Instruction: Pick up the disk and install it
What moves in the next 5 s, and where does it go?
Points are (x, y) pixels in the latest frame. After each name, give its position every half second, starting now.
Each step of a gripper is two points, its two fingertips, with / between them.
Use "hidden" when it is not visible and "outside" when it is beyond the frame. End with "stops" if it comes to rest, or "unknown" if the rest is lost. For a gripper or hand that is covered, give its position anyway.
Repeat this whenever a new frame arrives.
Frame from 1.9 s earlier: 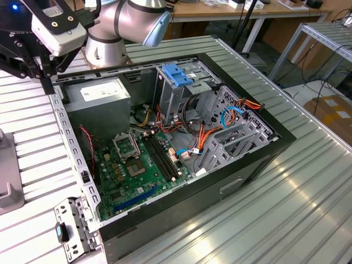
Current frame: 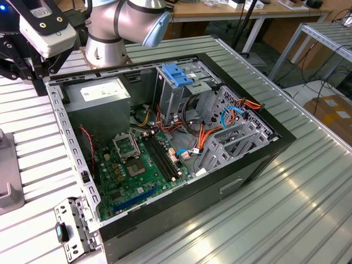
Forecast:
gripper: (43, 94)/(43, 94) (41, 95)/(41, 95) (40, 95)/(40, 95) (37, 95)/(37, 95) (24, 98)/(24, 98) (22, 99)/(22, 99) (21, 99)/(21, 99) (19, 100)/(19, 100) (17, 100)/(17, 100) (16, 101)/(16, 101) (14, 101)/(14, 101)

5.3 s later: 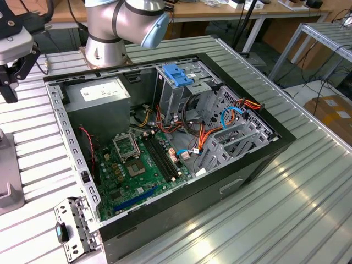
gripper: (13, 101)/(13, 101) (11, 102)/(11, 102) (10, 102)/(9, 102) (8, 102)/(8, 103) (6, 103)/(6, 103) (5, 103)/(5, 103) (3, 104)/(3, 104) (2, 104)/(2, 104) (0, 104)/(0, 104) stops

